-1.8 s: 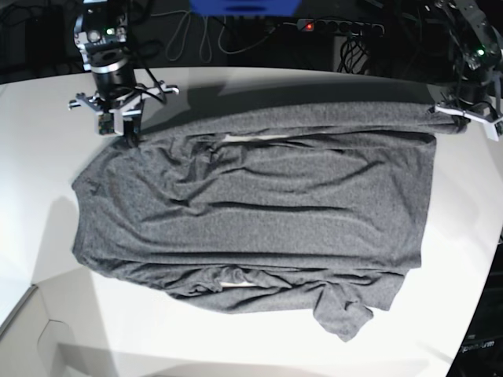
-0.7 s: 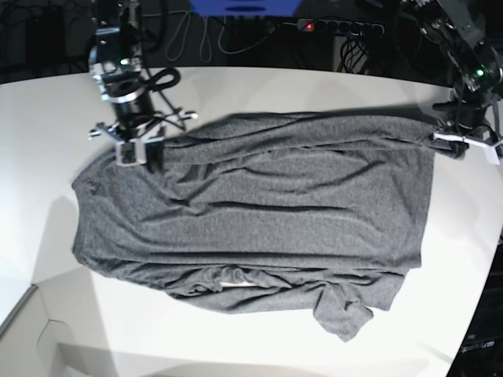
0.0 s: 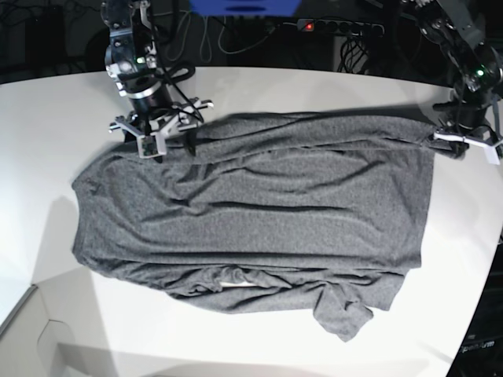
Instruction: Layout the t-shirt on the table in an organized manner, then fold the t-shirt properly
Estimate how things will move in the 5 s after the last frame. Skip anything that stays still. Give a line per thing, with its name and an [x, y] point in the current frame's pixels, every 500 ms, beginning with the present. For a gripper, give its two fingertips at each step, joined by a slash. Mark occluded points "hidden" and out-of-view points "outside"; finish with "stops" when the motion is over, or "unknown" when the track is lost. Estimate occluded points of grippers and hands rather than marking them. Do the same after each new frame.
robot's right gripper: [192, 152]/[164, 157] [192, 149]/[167, 154] [173, 158]/[172, 158] [187, 149]/[173, 154] [198, 141]/[169, 151] [197, 146]/[168, 156] [196, 155]/[166, 165] [194, 161]/[165, 170] [190, 148]/[161, 157] [176, 153]/[174, 154] [173, 173]/[171, 174]

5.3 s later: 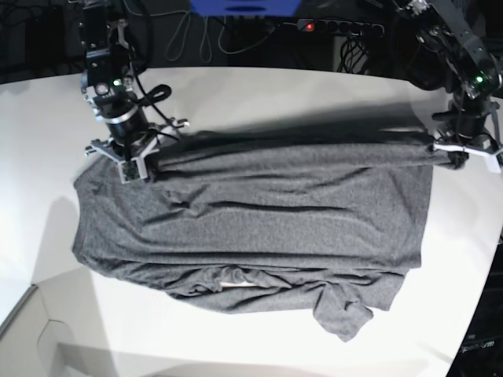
robot's left gripper: [455, 161]/[455, 162] [456, 175]/[455, 175] [442, 174]/[441, 175] [433, 155]/[430, 158] [442, 134]/[417, 153] [425, 140]/[403, 158] [402, 163]/[397, 166] [417, 159]/[415, 160] [422, 165]/[421, 166] [437, 177]/[435, 178] [436, 175]/[434, 176]
robot's right gripper: [155, 174]/[153, 174] [152, 191]/[149, 192] [152, 199]/[149, 199] [154, 202]/[152, 203] [162, 201]/[159, 202] [166, 198]/[151, 201] [179, 163]/[164, 167] [200, 168]/[180, 172] [204, 150]/[202, 150] [199, 138]/[197, 138] [223, 95]/[222, 96]

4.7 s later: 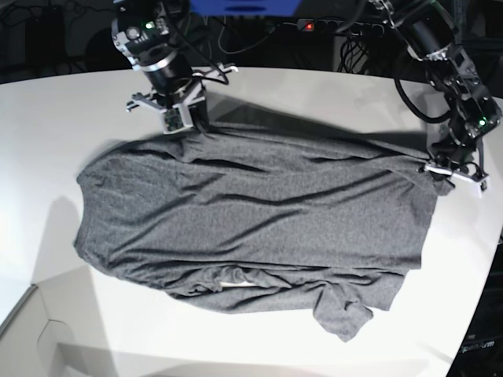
grey long-sleeved t-shirt: [256, 219] [257, 208] [258, 205] stops
robot's right gripper: [205, 126]/[204, 127] [227, 86]/[225, 86] [217, 81]/[201, 88] [188, 134]/[166, 144] [194, 134]/[172, 145] [191, 141]/[170, 151] [180, 148]/[179, 148] [177, 181]/[176, 182] [186, 167]/[171, 174] [182, 152]/[162, 165] [181, 152]/[169, 160]

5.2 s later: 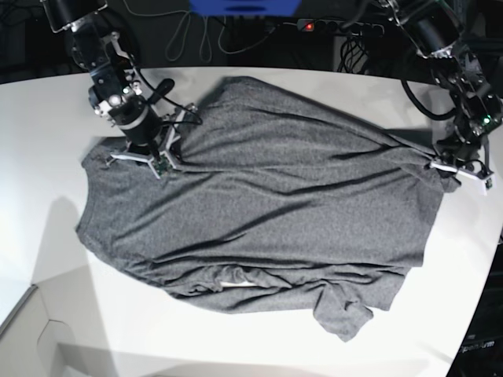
grey long-sleeved t-shirt: [259, 205] [259, 206] [259, 214] [260, 213] [261, 212] [261, 211] [261, 211] [261, 209] [264, 204] [271, 199] [268, 205]
robot's left gripper: [443, 173]/[441, 174] [443, 173]/[441, 174] [443, 174]/[441, 175] [443, 180]/[442, 181] [443, 180]/[442, 181] [444, 181]/[442, 182] [444, 175]/[442, 176] [444, 173]/[442, 173] [452, 164]/[450, 165] [460, 151]/[458, 152] [463, 181]/[462, 182]
robot's right gripper: [178, 157]/[169, 163] [174, 164]/[172, 165] [153, 183]/[152, 184] [152, 202]/[151, 202] [166, 176]/[162, 177] [226, 128]/[194, 138] [230, 123]/[199, 131] [236, 115]/[227, 118] [230, 93]/[228, 94] [231, 89]/[229, 90] [229, 131]/[227, 131]

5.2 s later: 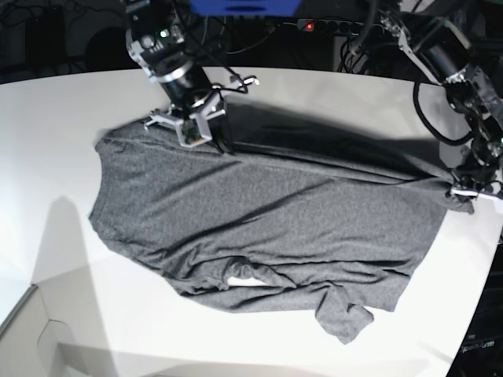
grey long-sleeved t-shirt: [266, 208] [263, 216] [261, 221] [260, 221] [260, 221] [259, 221] [259, 221] [259, 221] [259, 221] [260, 221] [262, 215]
robot's left gripper: [463, 197]/[461, 198] [440, 226]/[438, 227] [434, 227]/[432, 228] [437, 230]/[436, 231] [432, 232]/[431, 233] [460, 218]/[440, 233] [458, 206]/[440, 224] [444, 212]/[424, 227] [430, 211]/[424, 216] [426, 211]/[423, 213] [435, 203]/[433, 204]
robot's right gripper: [229, 146]/[227, 147] [219, 173]/[217, 174] [202, 196]/[200, 196] [203, 202]/[201, 203] [209, 198]/[192, 204] [145, 161]/[124, 164] [176, 141]/[155, 147] [153, 134]/[133, 138] [145, 141]/[121, 144] [146, 137]/[122, 141] [132, 132]/[129, 132]

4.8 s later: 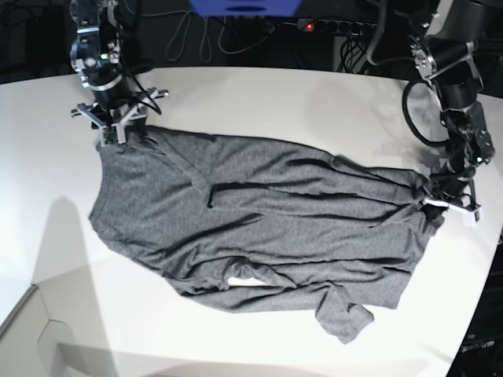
grey long-sleeved t-shirt: [260, 220] [264, 207] [286, 184] [288, 178] [288, 178] [290, 176] [292, 173] stops
robot's left gripper: [427, 208]/[424, 209] [446, 190]/[444, 192] [470, 146]/[468, 147] [469, 139]/[467, 140] [474, 136]/[461, 143] [477, 133]/[461, 142] [500, 126]/[486, 136] outside/[490, 154] [471, 222]/[454, 231] [460, 221]/[443, 229] [458, 221]/[441, 228]
robot's right gripper: [142, 133]/[124, 135] [127, 114]/[124, 114] [136, 83]/[134, 84] [137, 75]/[134, 76] [136, 84]/[133, 85] [135, 83]/[126, 86] [143, 72]/[113, 81] [126, 90]/[94, 99] [121, 110]/[89, 117] [120, 116]/[88, 123] [119, 121]/[87, 129]

